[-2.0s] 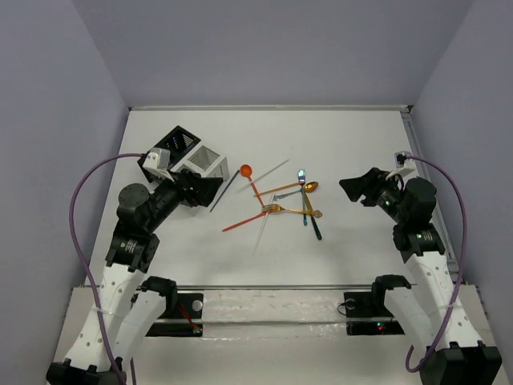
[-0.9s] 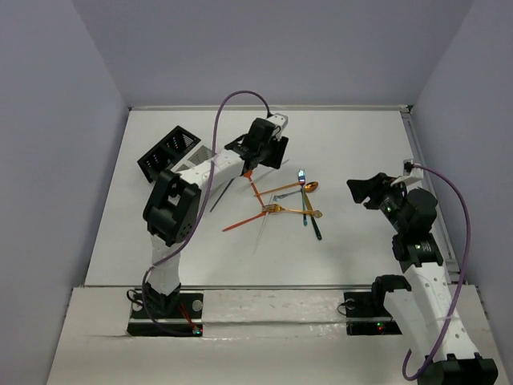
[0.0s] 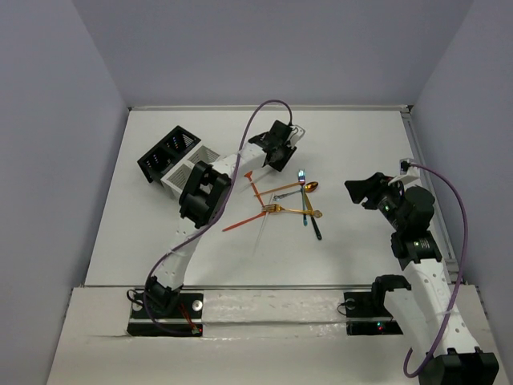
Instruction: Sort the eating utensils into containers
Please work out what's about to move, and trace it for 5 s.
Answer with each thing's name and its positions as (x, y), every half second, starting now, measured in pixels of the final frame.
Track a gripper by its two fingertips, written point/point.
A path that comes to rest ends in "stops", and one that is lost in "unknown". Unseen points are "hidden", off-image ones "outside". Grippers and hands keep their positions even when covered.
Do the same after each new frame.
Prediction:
white chopstick: (264, 176) (266, 178) (261, 154) (190, 122) (181, 124) (176, 125) (176, 125) (176, 128) (177, 128) hidden (178, 129)
robot's left gripper: (275, 162)/(282, 167) (279, 165)/(279, 165) (278, 123)/(278, 123) (181, 75)/(181, 75) (164, 86)/(164, 86) (161, 86)/(161, 86) (162, 87)/(162, 87) (164, 103)/(169, 101) (156, 94)/(169, 90) (207, 92)/(222, 91) (189, 171)/(210, 172)
robot's right gripper: (345, 182)/(356, 183) (345, 182)/(356, 183) (345, 182)/(356, 184) (344, 183)/(354, 184) (339, 184)/(349, 184) (334, 185)/(343, 185) (333, 184)/(342, 183) (333, 184)/(343, 182) (333, 184)/(342, 183) (305, 199)/(313, 197) (289, 212)/(299, 208)

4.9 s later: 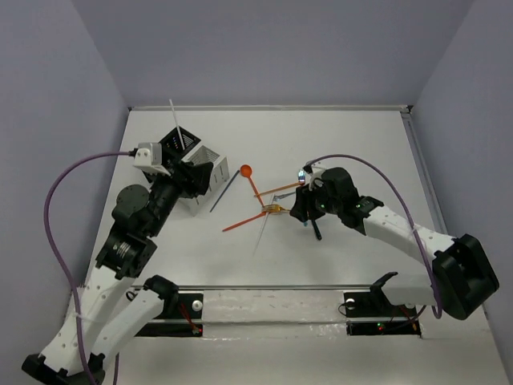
gold fork: (292, 211) (292, 211) (292, 211) (290, 212) (286, 203) (276, 199) (266, 202) (266, 209) (262, 211) (250, 191) (232, 159)
gold knife with dark handle: (312, 215) (312, 215) (312, 215) (307, 223) (305, 229) stops
robot's left gripper: (193, 162)/(212, 162) (203, 188)/(223, 191) (202, 188)/(221, 193) (201, 188)/(220, 193) (203, 189)/(221, 192) (225, 192)/(237, 189) (242, 190)/(252, 186) (245, 188)/(255, 185) (254, 183)/(255, 183) (252, 180)/(252, 180) (228, 137)/(228, 137)
robot's right gripper: (289, 213)/(299, 208) (289, 215)/(299, 207) (288, 214)/(296, 207) (287, 213)/(288, 212) (285, 208)/(285, 208) (272, 206)/(272, 206) (263, 205)/(263, 205) (264, 206)/(264, 206) (258, 214)/(258, 214) (255, 214)/(260, 207) (262, 208)/(273, 194)

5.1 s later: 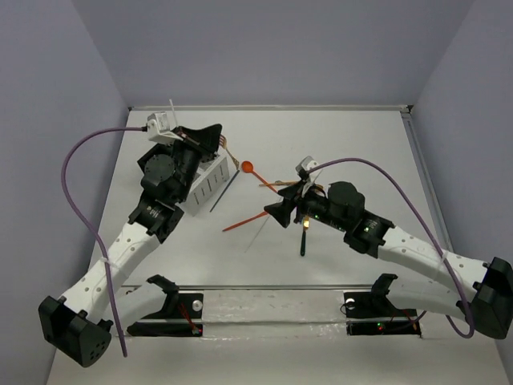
gold fork: (228, 152) (204, 146) (198, 147) (210, 154) (214, 159) stops
gold knife with dark handle: (305, 229) (305, 229) (305, 229) (305, 229) (305, 229) (305, 229) (305, 229) (306, 229) (312, 229) (309, 217) (279, 215)
robot's left gripper: (217, 123)/(217, 123) (185, 105)/(185, 105) (191, 119)/(191, 119) (187, 128)/(204, 117) (200, 117)/(219, 110) (220, 166)/(240, 169) (215, 177)/(236, 183) (216, 177)/(236, 183) (220, 179)/(240, 186) (237, 188)/(250, 193) (259, 204)/(270, 205)
robot's right gripper: (264, 207)/(276, 193) (272, 206)/(285, 194) (276, 202)/(290, 191) (278, 199)/(293, 190) (289, 197)/(302, 193) (306, 205)/(315, 204) (305, 226)/(313, 225) (303, 234)/(309, 233) (312, 235)/(312, 235) (309, 222)/(310, 222) (280, 220)/(281, 220)

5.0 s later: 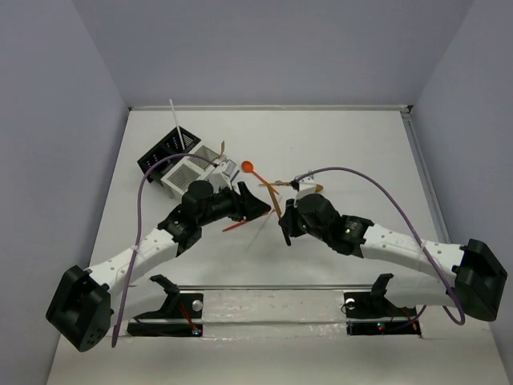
gold knife with dark handle: (279, 215) (274, 216) (269, 209) (219, 171) (159, 130) hidden hidden hidden (159, 153) stops
robot's left gripper: (259, 204)/(270, 205) (269, 202)/(275, 202) (273, 195)/(273, 195) (222, 146)/(222, 146) (145, 128)/(145, 128) (135, 127)/(135, 127) (133, 127)/(142, 121) (148, 121)/(171, 109) (178, 135)/(202, 133) (191, 174)/(213, 175) (193, 174)/(214, 177)
robot's right gripper: (280, 220)/(281, 220) (274, 222)/(275, 221) (270, 221)/(280, 217) (285, 215)/(299, 208) (285, 227)/(300, 220) (284, 232)/(298, 225) (282, 234)/(296, 227) (280, 229)/(295, 223) (269, 224)/(282, 221) (258, 223)/(269, 221) (265, 222)/(269, 221)

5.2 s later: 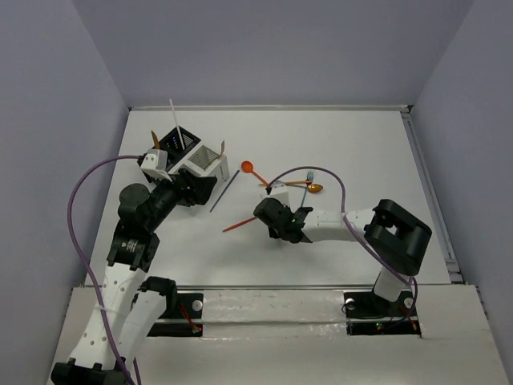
white chopstick: (271, 224) (278, 220) (271, 214) (265, 212) (263, 207) (237, 175) (188, 128) (166, 130) (169, 131) (174, 130) (177, 130)
robot's left gripper: (194, 175)/(215, 177) (214, 185)/(228, 186) (247, 199)/(261, 200) (251, 192)/(262, 191) (266, 186)/(266, 186) (239, 135)/(240, 135) (163, 92)/(163, 92) (144, 92)/(144, 92) (149, 90)/(150, 90) (146, 91)/(170, 82) (193, 97)/(219, 91)
robot's right gripper: (274, 227)/(278, 226) (284, 230)/(284, 230) (272, 218)/(272, 218) (268, 219)/(268, 219) (269, 222)/(272, 221) (283, 217)/(297, 211) (291, 224)/(306, 219) (290, 226)/(305, 221) (285, 230)/(300, 225) (282, 230)/(296, 225) (266, 225)/(281, 221)

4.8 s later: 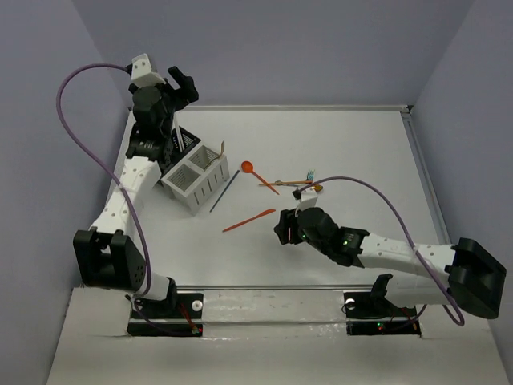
orange plastic knife: (249, 220) (249, 220) (249, 220) (245, 216) (248, 217) (258, 223) (261, 225) (265, 215) (265, 215) (262, 213) (258, 210)
robot's left gripper: (166, 87)/(191, 78) (191, 126)/(218, 124) (176, 156)/(204, 157) (180, 157)/(207, 161) (181, 157)/(208, 161) (183, 157)/(210, 161) (192, 159)/(218, 162) (224, 190)/(242, 190) (247, 199)/(262, 200) (262, 196)/(262, 196) (242, 174)/(242, 174)
robot's right gripper: (275, 227)/(288, 223) (253, 229)/(271, 225) (236, 224)/(257, 219) (232, 212)/(250, 208) (248, 219)/(259, 216) (256, 226)/(260, 225) (267, 233)/(267, 233) (266, 216)/(266, 216) (265, 217)/(265, 217) (265, 219)/(265, 219) (266, 224)/(281, 215)

